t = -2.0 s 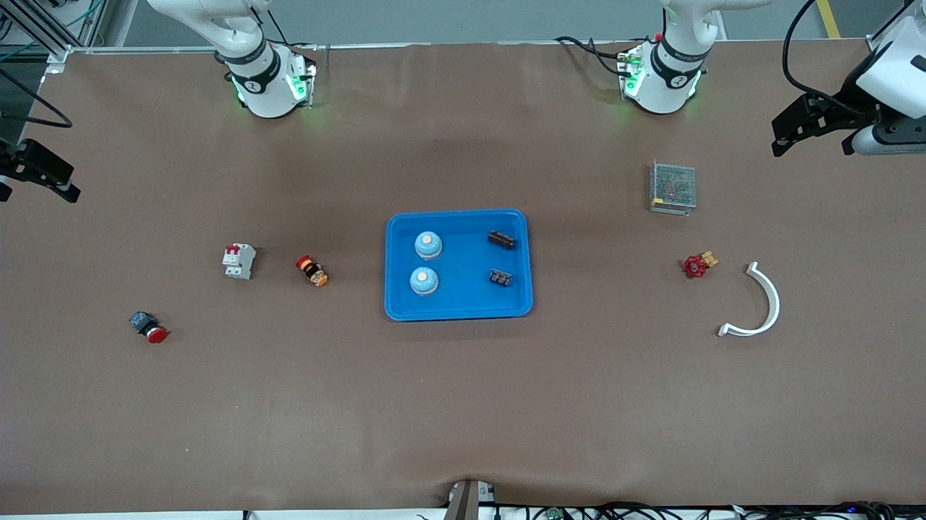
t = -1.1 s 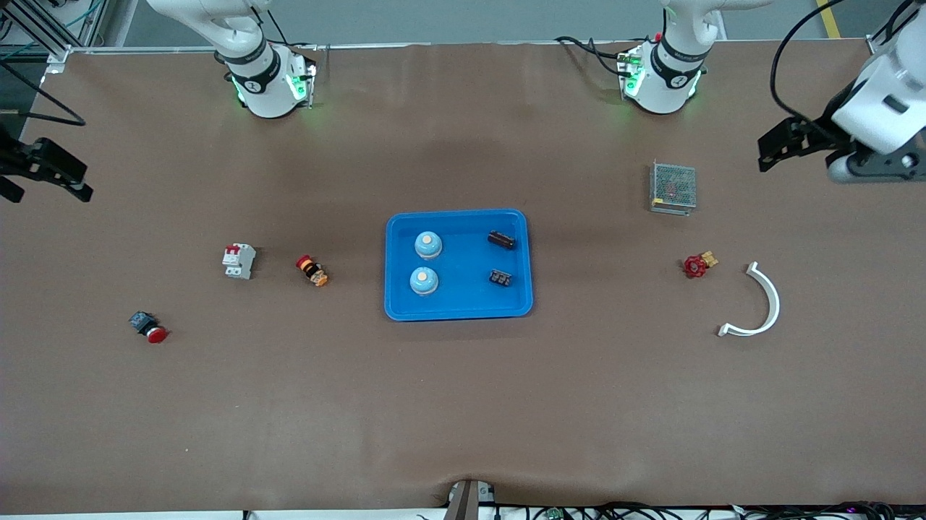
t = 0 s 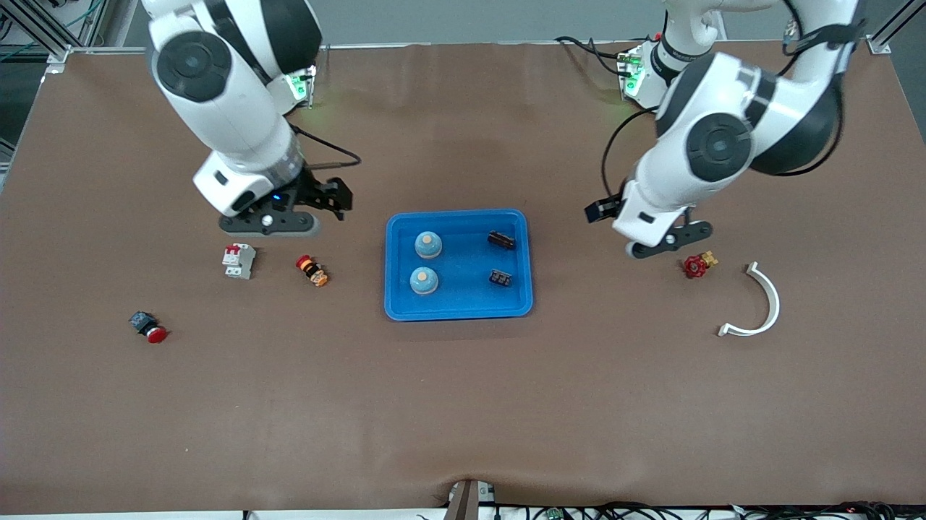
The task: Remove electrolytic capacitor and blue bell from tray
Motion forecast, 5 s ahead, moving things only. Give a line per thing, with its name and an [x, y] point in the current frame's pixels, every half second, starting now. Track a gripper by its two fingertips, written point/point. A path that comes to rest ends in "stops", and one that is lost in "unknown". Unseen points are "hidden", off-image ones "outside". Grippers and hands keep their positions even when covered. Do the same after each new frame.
dark brown cylindrical capacitor: [502, 240] [502, 240] [502, 240] [502, 240] [502, 240] hidden hidden hidden hidden hidden [668, 241]
robot's left gripper: [598, 216]/[643, 202] [540, 235]/[572, 213] [516, 248]/[533, 225] [502, 251]/[512, 229] [501, 251]/[507, 236] [507, 258]/[512, 247] [556, 254]/[563, 242] [604, 251]/[612, 240] [636, 246]/[644, 235] [664, 252]/[672, 243] [665, 249]/[673, 239]
robot's right gripper: [288, 216]/[340, 215] [344, 247]/[390, 246] [372, 272]/[414, 270] [387, 281]/[427, 280] [392, 287]/[430, 285] [398, 287]/[435, 285] [401, 285]/[438, 283] [404, 282]/[441, 279] [409, 283]/[438, 280] stops

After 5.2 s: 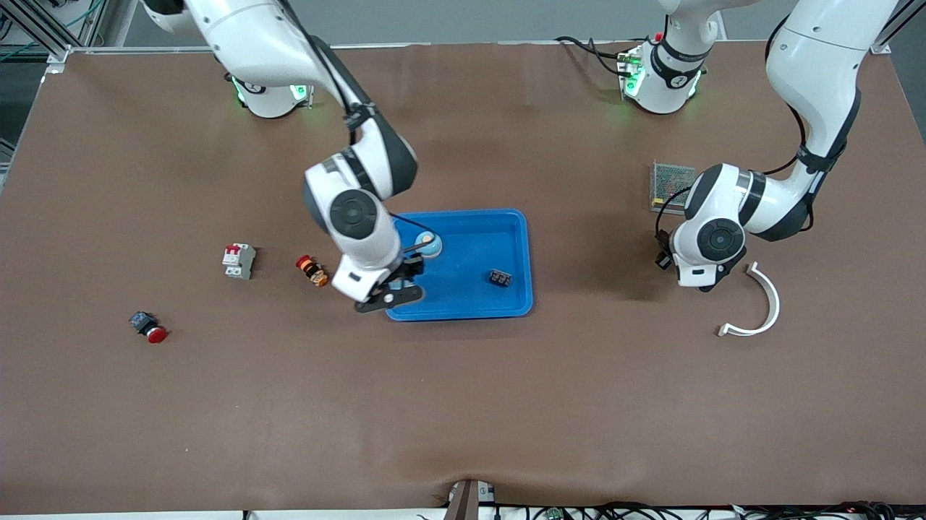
blue bell: hidden hidden [250, 315] [200, 311] [188, 306] stops
robot's left gripper: [667, 249]/[676, 240] [665, 261]/[685, 238] [656, 274]/[680, 245] [609, 277]/[632, 245] [557, 286]/[575, 250] [516, 289]/[531, 255] [500, 295]/[509, 264] [494, 292]/[500, 267] [495, 286]/[498, 274] [503, 297]/[507, 284] [551, 293]/[557, 280]
robot's right gripper: [382, 285]/[410, 278] [300, 313]/[327, 295] [233, 327]/[253, 304] [183, 325]/[200, 301] [175, 319]/[191, 296] [178, 312]/[194, 289] [178, 313]/[193, 290] [182, 315]/[197, 293] [184, 315]/[199, 293] [178, 319]/[201, 287] [171, 304]/[199, 275]

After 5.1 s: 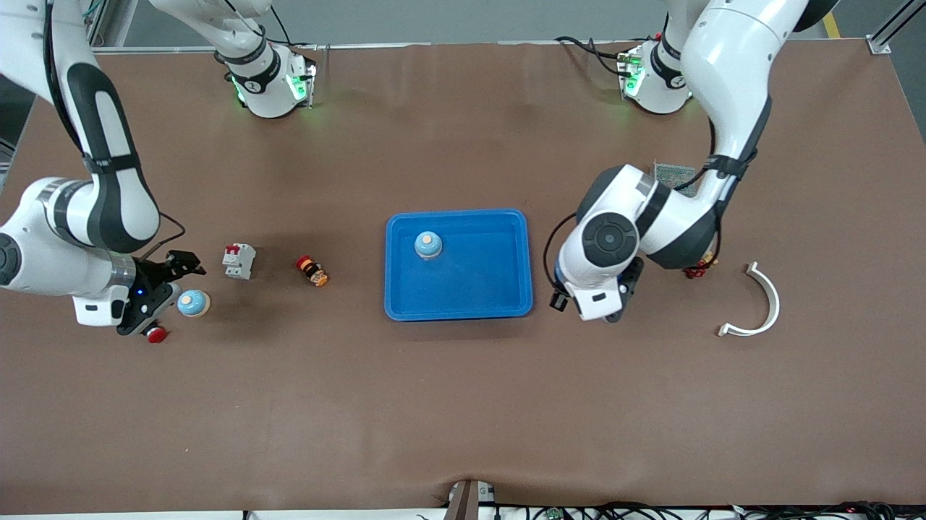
robot's left gripper: [560, 291]/[566, 278] [611, 293]/[618, 281] [666, 297]/[675, 286] [689, 300]/[699, 290] [705, 304]/[715, 294] [707, 301]/[717, 292] [704, 312]/[729, 289] [709, 315]/[741, 290] [728, 304]/[768, 282] [745, 287]/[791, 266] [756, 258]/[808, 240]
robot's right gripper: [171, 300]/[201, 272] [207, 270]/[247, 252] [300, 244]/[344, 239] [355, 241]/[397, 241] [393, 246]/[432, 247] [405, 249]/[442, 249] [408, 252]/[444, 251] [411, 248]/[446, 247] [415, 250]/[442, 249] [416, 250]/[440, 250] [381, 257]/[407, 253]

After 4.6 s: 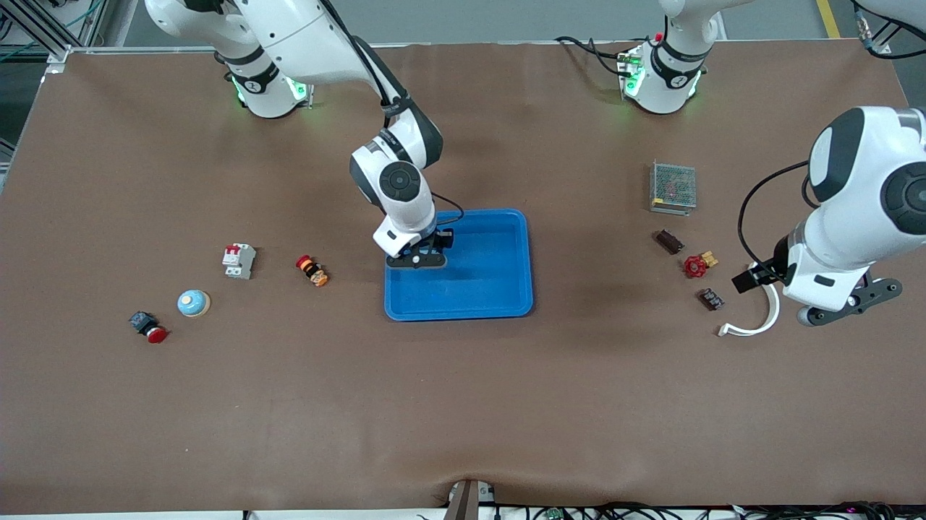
robot's left gripper: [744, 285]/[792, 265] [763, 249]/[815, 231] [796, 203]/[856, 189] [816, 181]/[882, 173] [805, 178]/[870, 172] [802, 178]/[866, 172] [801, 178]/[865, 172] [801, 178]/[865, 172] [795, 177]/[856, 173] [779, 175]/[841, 173] [782, 175]/[844, 173]
robot's right gripper: [414, 250]/[439, 250] [369, 260]/[396, 254] [298, 291]/[324, 276] [244, 317]/[267, 297] [253, 322]/[274, 303] [259, 323]/[279, 305] [257, 326]/[284, 302] [250, 316]/[282, 290] [242, 271]/[282, 251] [180, 222]/[229, 205] [110, 191]/[164, 180]

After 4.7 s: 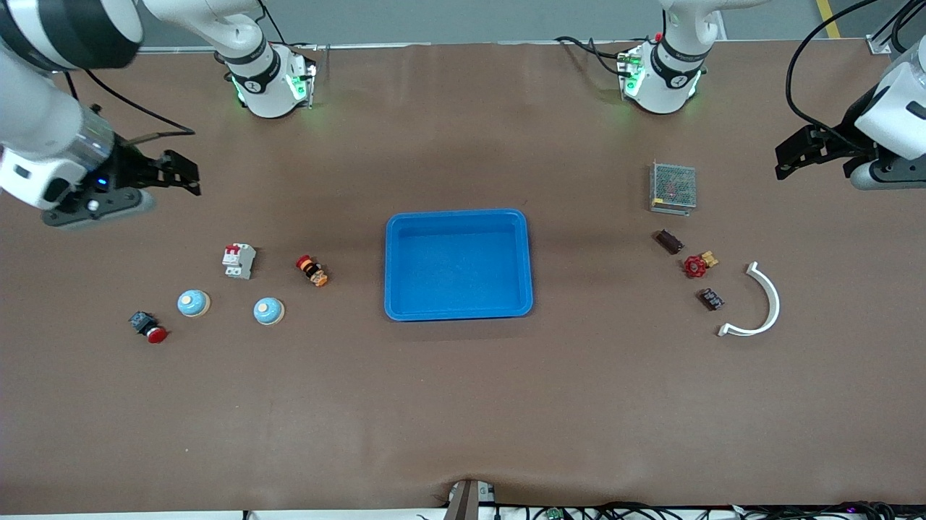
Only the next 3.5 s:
robot's right gripper: [144, 205]/[196, 191] [90, 184]/[146, 175] [78, 183]/[135, 175] [51, 181]/[110, 175] [36, 179]/[97, 175] stops

